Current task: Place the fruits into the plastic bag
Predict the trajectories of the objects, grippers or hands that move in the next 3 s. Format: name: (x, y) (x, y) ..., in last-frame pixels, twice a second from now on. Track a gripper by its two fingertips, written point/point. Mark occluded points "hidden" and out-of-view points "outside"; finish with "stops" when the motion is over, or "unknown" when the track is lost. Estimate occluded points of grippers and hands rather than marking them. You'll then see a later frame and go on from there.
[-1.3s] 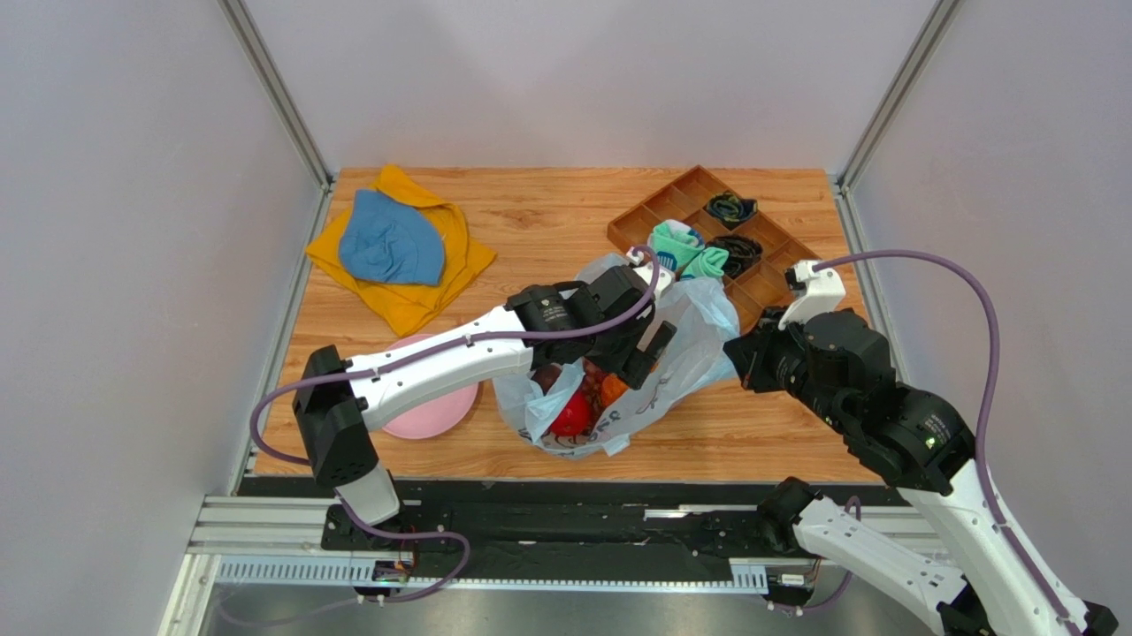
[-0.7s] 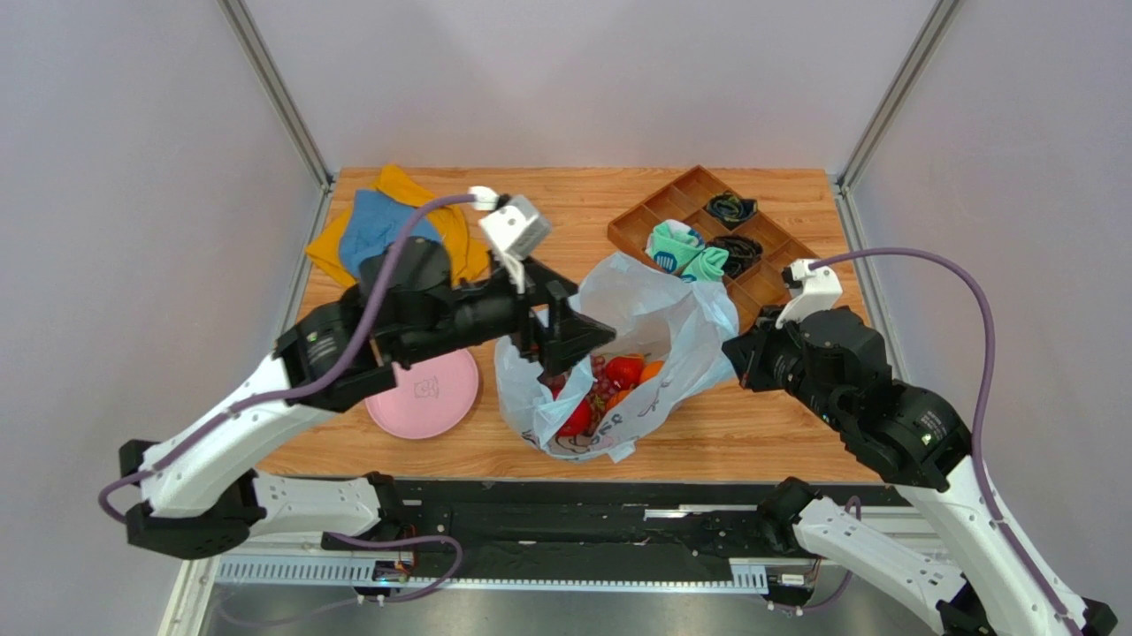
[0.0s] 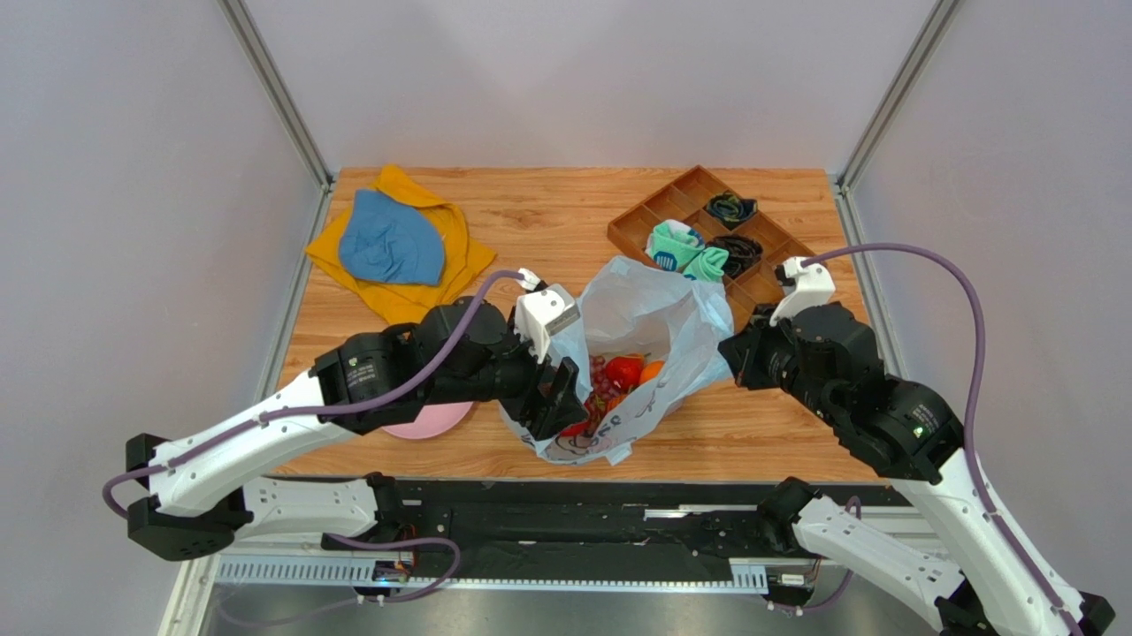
light blue plastic bag: (615, 360) (617, 367) (597, 328) (587, 350) stops
red fruit: (571, 417) (571, 419) hidden (553, 353) stops
robot's left gripper: (559, 378)/(589, 414) (579, 399)/(579, 399) (506, 257)/(506, 257) (521, 284)/(521, 284) (483, 252)/(532, 268) (432, 215)/(481, 216) (371, 270)/(426, 274)
robot's right gripper: (722, 345)/(722, 345) (719, 339)/(719, 339) (714, 240)/(714, 240) (692, 271)/(692, 270) (676, 267)/(730, 256) (735, 208)/(787, 218) (774, 292)/(829, 304)

